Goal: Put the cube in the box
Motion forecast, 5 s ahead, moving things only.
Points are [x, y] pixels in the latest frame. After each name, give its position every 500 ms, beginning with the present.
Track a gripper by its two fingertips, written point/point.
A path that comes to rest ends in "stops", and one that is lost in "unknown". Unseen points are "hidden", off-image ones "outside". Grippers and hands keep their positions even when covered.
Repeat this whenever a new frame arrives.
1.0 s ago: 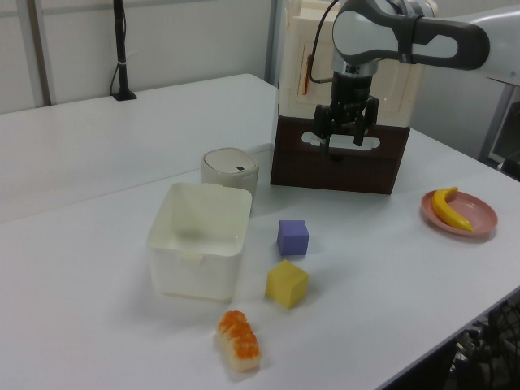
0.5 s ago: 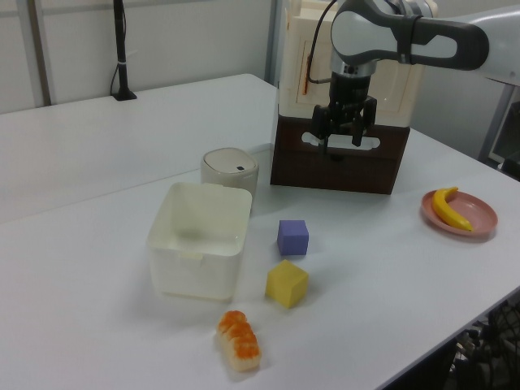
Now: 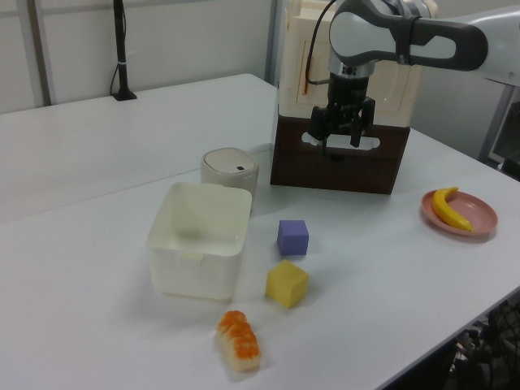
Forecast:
yellow cube: [287, 284] [287, 284] [287, 284] [287, 284] [287, 283] [287, 273] [272, 193] [221, 201] [197, 234] stops
gripper: [354, 146]/[322, 154] [350, 147]/[319, 156] [325, 170]/[298, 184] [299, 232]/[276, 252] [298, 264]/[277, 287] [295, 274]/[283, 288] [285, 192]/[268, 201] [235, 201]/[212, 205] [232, 202]/[193, 207] [306, 171]/[270, 178] [325, 204]/[289, 207]

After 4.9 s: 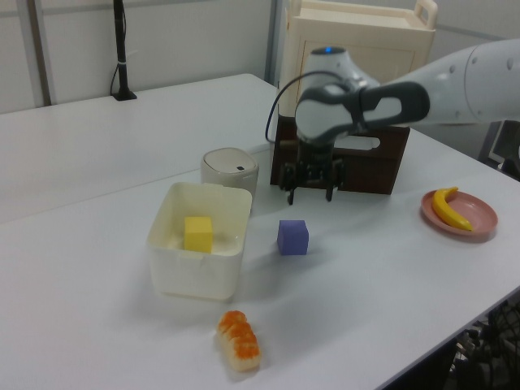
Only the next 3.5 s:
purple cube: [292, 237] [294, 235] [302, 224] [285, 182] [233, 181] [223, 243] [221, 250] [221, 250]
gripper: [327, 200]/[292, 203] [308, 224]/[273, 225] [305, 238]/[283, 241] [298, 186]/[274, 186] [243, 185]/[218, 181] [236, 203]/[195, 198] [298, 184]/[260, 191] [354, 151]/[322, 160]

